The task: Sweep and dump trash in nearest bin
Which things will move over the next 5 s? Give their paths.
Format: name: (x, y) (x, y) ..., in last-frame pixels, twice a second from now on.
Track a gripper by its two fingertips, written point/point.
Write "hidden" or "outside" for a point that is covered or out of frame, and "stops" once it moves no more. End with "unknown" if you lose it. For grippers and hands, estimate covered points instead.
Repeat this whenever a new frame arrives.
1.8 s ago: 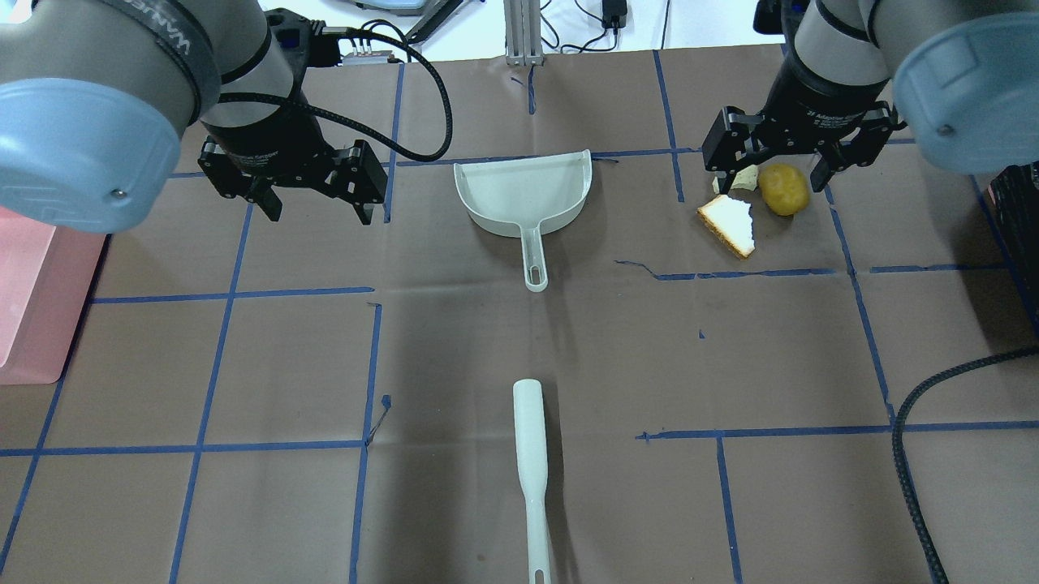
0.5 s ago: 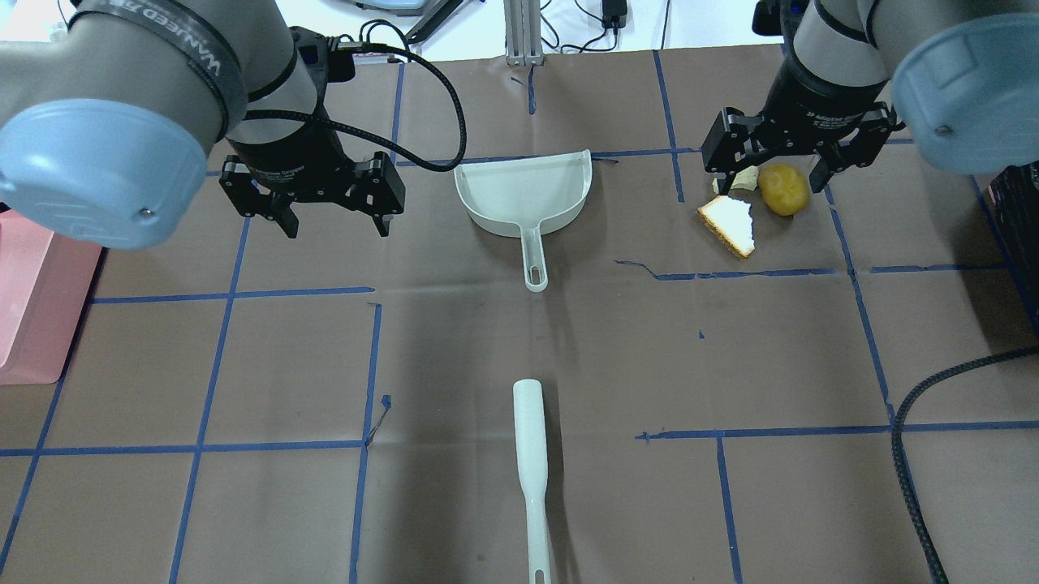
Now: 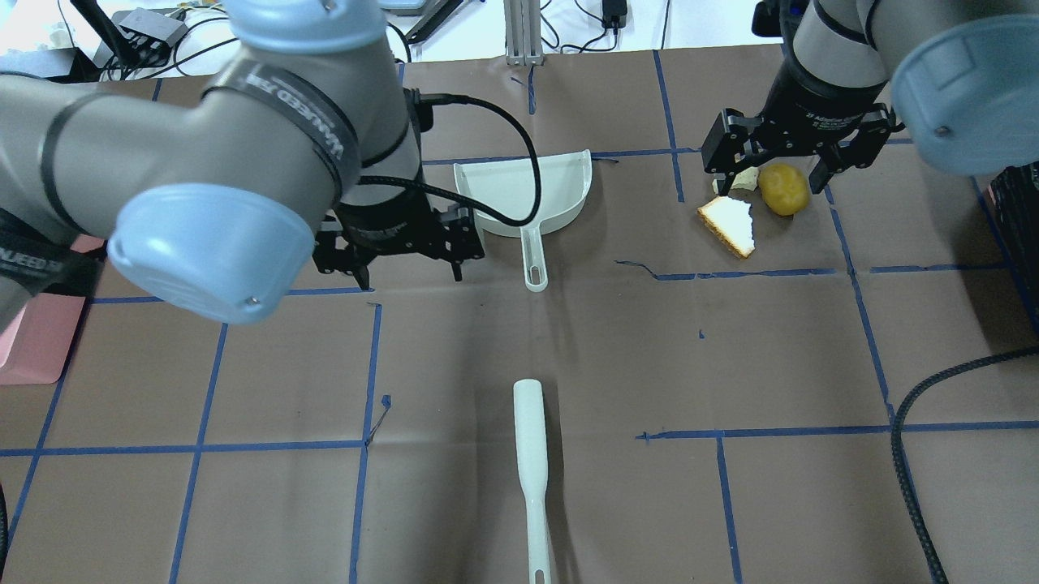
robot's left gripper: (390, 304)/(474, 295) (457, 398)/(542, 388) (459, 472)/(540, 456) (453, 502)/(531, 485) (469, 506)/(547, 494) (518, 497)/(592, 494) (499, 528)/(572, 519) (492, 543)/(561, 520) (495, 540)/(563, 528) (508, 546)/(568, 542) (517, 554)/(570, 552)

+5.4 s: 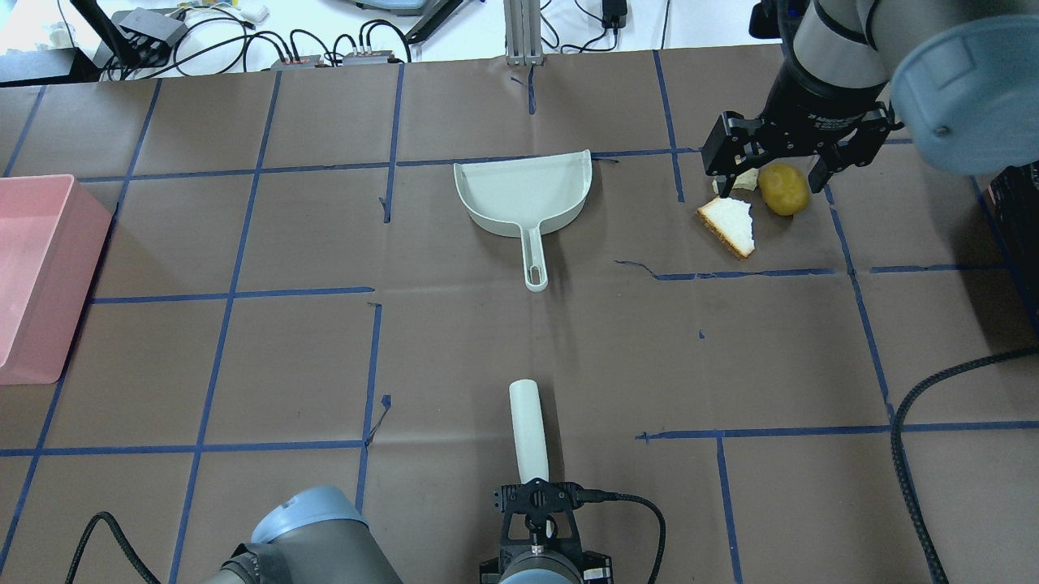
white hand brush: (534, 483) (550, 479) (547, 467) (514, 435) (488, 392) (446, 335) (387, 283) (338, 260) (312, 263) stops
robot's left gripper: (532, 561)/(566, 559) (553, 575)/(575, 574) (545, 554)/(567, 552) (508, 521)/(530, 518) (488, 472)/(511, 467) (440, 404)/(463, 400) (372, 354)/(395, 353) (311, 327)/(334, 327) (273, 326)/(296, 326) stops
robot's right gripper: (724, 192)/(808, 188) (724, 193)/(808, 189) (724, 192)/(808, 189) (724, 192)/(808, 188) (724, 192)/(808, 188) (724, 189)/(808, 186) (720, 186)/(804, 183) (689, 175)/(769, 169) (619, 159)/(695, 151) (533, 171)/(605, 164) (482, 199)/(550, 193)

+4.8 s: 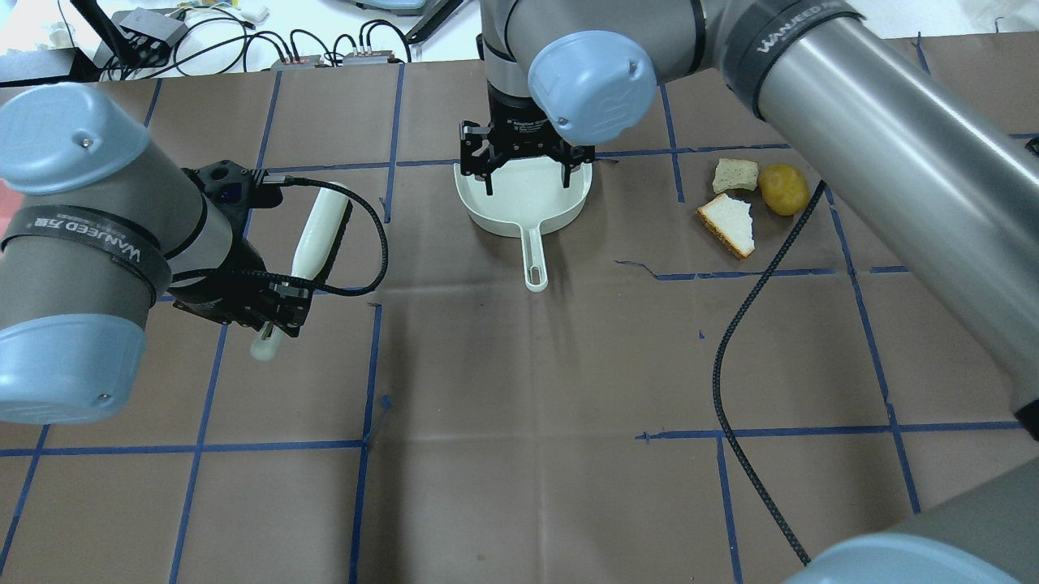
white hand brush: (308, 268) (308, 269) (312, 269) (315, 269) (318, 268) (321, 274) (322, 283) stops
pale green dustpan: (526, 201) (526, 201) (526, 201) (526, 201) (526, 201) (526, 201) (526, 201) (526, 201) (529, 196) (535, 182) (540, 144)
robot's left gripper: (273, 330)/(295, 330) (272, 332)/(295, 332) (275, 334)/(298, 334) (283, 332)/(304, 332) (286, 332)/(308, 331) (288, 341)/(310, 340) (289, 347)/(310, 346) stops
robot's right gripper: (494, 189)/(564, 183) (483, 210)/(549, 204) (490, 222)/(553, 215) (487, 213)/(546, 207) (499, 226)/(557, 222) (505, 237)/(562, 236) (505, 239)/(561, 239) (512, 240)/(554, 240) (525, 240)/(545, 240) (527, 221)/(547, 221) (528, 181)/(549, 181)

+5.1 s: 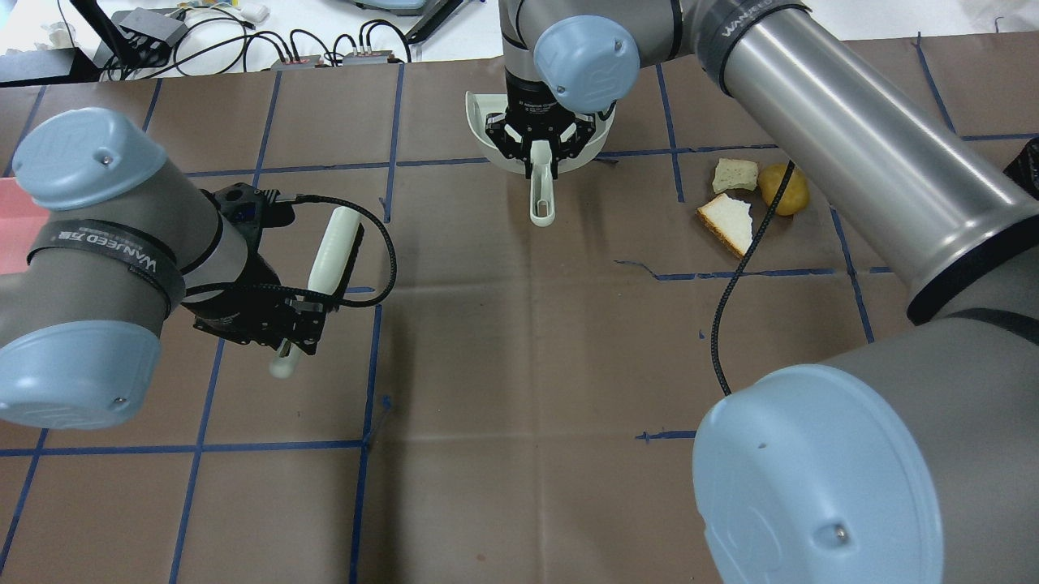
white hand brush: (323, 286) (325, 286) (331, 286) (352, 286) (404, 281) (455, 275) (524, 260) (599, 242) (647, 230) (692, 219) (738, 213)
pale green dustpan: (541, 138) (575, 121) (635, 113) (725, 107) (816, 112) (907, 117) (930, 135) (935, 156) (921, 166) (904, 175) (891, 182)
robot's left gripper: (290, 349)/(312, 348) (292, 348)/(313, 347) (295, 348)/(316, 348) (314, 351)/(334, 350) (350, 359)/(371, 359) (433, 342)/(454, 341) (518, 329)/(539, 327) (595, 289)/(615, 287) (678, 264)/(697, 261) (693, 266)/(711, 263) (714, 275)/(731, 272)
robot's right gripper: (531, 177)/(552, 177) (579, 155)/(601, 153) (675, 138)/(696, 131) (783, 124)/(799, 112) (909, 119)/(916, 105) (1016, 113)/(1014, 96) outside (1031, 137)/(1022, 120) (1003, 157)/(995, 140) (989, 160)/(982, 143) (970, 170)/(964, 152)

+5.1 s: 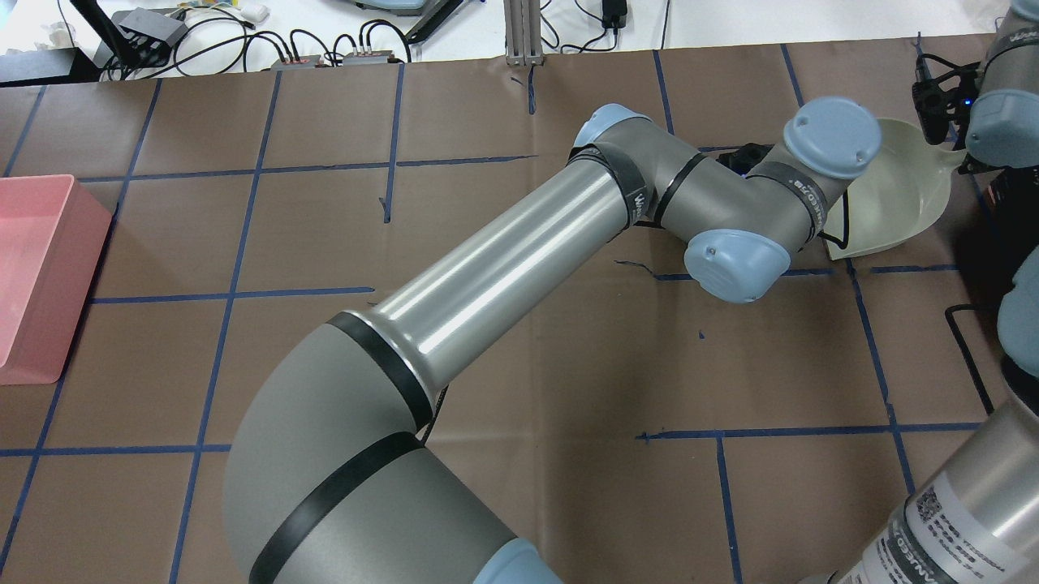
white hand brush: (745, 213) (761, 217) (776, 224) (810, 231) (831, 237) (837, 236) (824, 231) (779, 215) (752, 206) (765, 212) (788, 214)
pale green dustpan: (890, 183) (885, 185) (879, 188) (868, 191) (859, 193) stops
robot's left gripper: (716, 276)/(733, 274) (739, 281)/(757, 277) (784, 290)/(802, 286) (835, 300)/(855, 294) (890, 308)/(912, 301) (916, 307)/(939, 300) (871, 296)/(892, 289) (805, 279)/(824, 273) (746, 269)/(764, 266) (750, 276)/(768, 274) (759, 285)/(777, 284)
robot's right gripper: (969, 171)/(963, 153) (964, 175)/(959, 158) (955, 177)/(950, 160) (953, 179)/(947, 163) (945, 186)/(939, 169) (942, 187)/(936, 170) stops

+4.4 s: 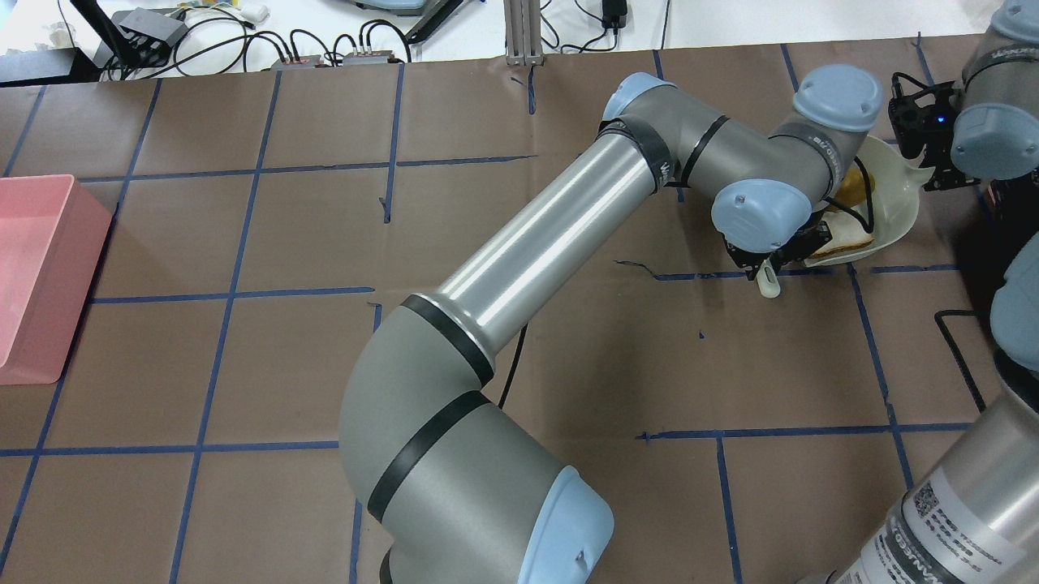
white hand brush: (760, 211) (783, 214) (807, 217) (845, 219) (848, 231) (850, 244) (843, 249) (806, 234) (767, 212) (699, 223) (618, 311)
pale green dustpan: (854, 195) (853, 195) (852, 195) (852, 195) (852, 195) (851, 195) (850, 195) (848, 195) (846, 195) (841, 192) (851, 166)
white bread slice: (838, 235) hidden hidden hidden hidden hidden hidden hidden (826, 234) (820, 232) (830, 207)
yellow-brown potato: (846, 188) (847, 188) (849, 188) hidden hidden hidden hidden (860, 193) (857, 193) (853, 190) (863, 168)
small bread chunk: hidden hidden hidden hidden hidden hidden hidden hidden hidden (791, 190) (798, 166)
robot's left gripper: (749, 274)/(767, 272) (752, 282)/(770, 281) (808, 287)/(827, 284) (867, 285)/(889, 280) (867, 292)/(889, 288) (846, 323)/(868, 319) (845, 334)/(867, 331) (793, 318)/(814, 316) (741, 287)/(761, 285) (668, 312)/(689, 310) (602, 391)/(624, 388)
robot's right gripper: (933, 189)/(928, 172) (934, 188)/(929, 171) (938, 186)/(932, 169) (938, 186)/(933, 169) (938, 185)/(933, 169) (936, 187)/(930, 171) (934, 188)/(928, 171) (927, 190)/(922, 173) (922, 190)/(917, 174) (916, 188)/(911, 172) (929, 168)/(924, 152)

